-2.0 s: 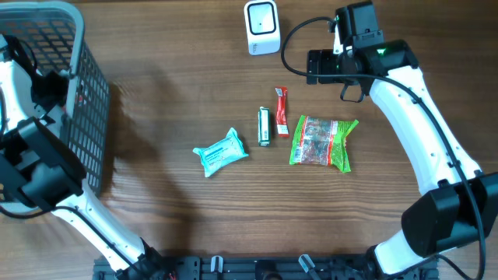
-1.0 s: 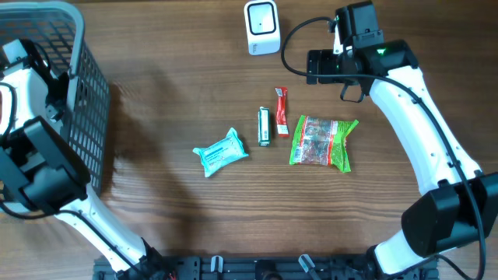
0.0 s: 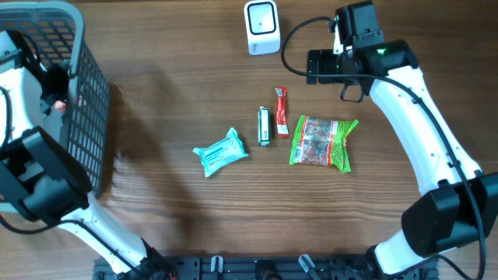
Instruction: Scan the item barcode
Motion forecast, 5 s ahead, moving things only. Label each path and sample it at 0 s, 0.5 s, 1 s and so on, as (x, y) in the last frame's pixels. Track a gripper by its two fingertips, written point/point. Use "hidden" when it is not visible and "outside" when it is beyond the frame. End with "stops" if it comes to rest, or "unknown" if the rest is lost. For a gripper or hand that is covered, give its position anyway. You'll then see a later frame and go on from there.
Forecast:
small red packet: (68, 103) (68, 105) hidden (88, 94) (199, 161) (227, 183) (217, 180) stops
robot's left gripper: (51, 106)/(80, 81) (66, 108)/(83, 94) (39, 82)/(44, 77) (141, 113)/(145, 111) (237, 183)/(242, 183) (228, 188)/(258, 190) (197, 126)/(232, 119) (145, 112)/(187, 94) stops
robot's right gripper: (310, 70)/(350, 68) (310, 70)/(350, 68) (311, 70)/(350, 68) (310, 70)/(350, 68) (310, 70)/(350, 68) (310, 70)/(350, 68) (310, 70)/(350, 68) (305, 60)/(344, 59) (245, 138)/(263, 131) (222, 191)/(238, 176) (257, 133)/(285, 123)

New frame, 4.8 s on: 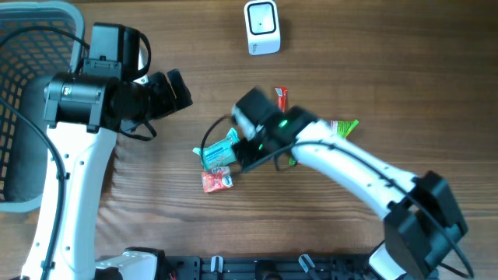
green snack bag: (322, 143) (322, 143) (322, 143) (322, 143) (324, 141) (332, 118) (345, 84) (298, 31) hidden (265, 8) (298, 30)
robot's right gripper: (238, 160)/(262, 145) (272, 107)/(290, 103) (275, 115)/(290, 111) (317, 133)/(346, 135) (330, 140)/(331, 140) (336, 117)/(337, 117) (349, 78)/(349, 78) (291, 6)/(292, 5) outside outside (259, 5)/(260, 5)

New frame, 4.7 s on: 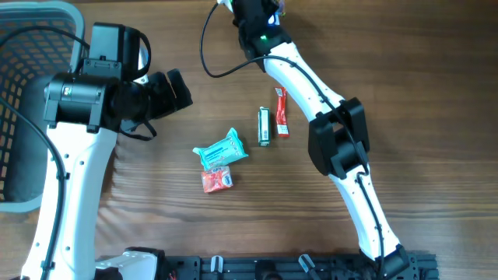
green snack bag: (265, 8) (320, 45) (376, 83) (409, 106) stops
red stick sachet: (282, 112) (282, 112) (282, 112) (282, 112) (282, 112) (282, 112) (289, 114) (310, 120) (329, 124) (331, 125) (333, 126)
robot's right gripper: outside outside (423, 64)/(424, 64) (396, 79)/(420, 87) (281, 91)/(304, 87) (278, 110)/(292, 109) (278, 117)/(290, 115) (317, 125)/(326, 123) (318, 121)/(337, 116) (322, 112)/(326, 112) (322, 120)/(325, 120)

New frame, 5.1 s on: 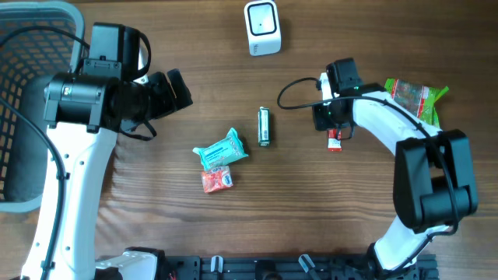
red stick sachet: (334, 126) (334, 125) (335, 124) (335, 125) (335, 126) (336, 115) (341, 87) (338, 43) (293, 18) (283, 11) (275, 17)
robot's right gripper: (321, 121)/(325, 120) (330, 122)/(350, 123) (333, 142)/(347, 144) (333, 135)/(346, 138) (335, 138)/(337, 138) (340, 126)/(340, 126) (345, 113)/(345, 113) (352, 51)/(353, 51) (302, 23)/(303, 23) (297, 24)/(297, 23) (285, 37)/(285, 36)

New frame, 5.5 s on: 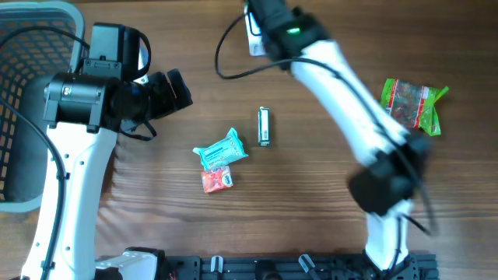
red stick sachet: hidden (413, 49) (396, 115) (367, 129) stops
slim green and white box: (264, 126) (264, 126) (264, 126) (264, 126) (264, 126) (264, 126) (271, 125) (299, 124) (314, 124) stops
robot's right gripper: (297, 31)/(297, 31) (413, 77)/(414, 77) (400, 127)/(406, 129) (341, 116)/(366, 123) (254, 140)/(278, 130) (245, 129)/(265, 122) (265, 125)/(275, 123) (301, 121)/(308, 120) (308, 121)/(323, 121) (331, 134)/(331, 134) (295, 138)/(298, 139)

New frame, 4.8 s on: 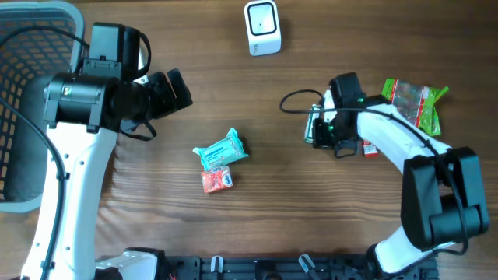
slim green and white box: (312, 124) hidden (303, 121) (303, 123) (300, 136) (298, 140) stops
robot's right gripper: (316, 143)/(317, 143) (277, 136)/(283, 136) (307, 79)/(311, 79) (313, 104)/(316, 104) (316, 138)/(322, 139) (310, 131)/(319, 131) (302, 141)/(319, 137) (302, 146)/(317, 141) (296, 148)/(311, 142) stops

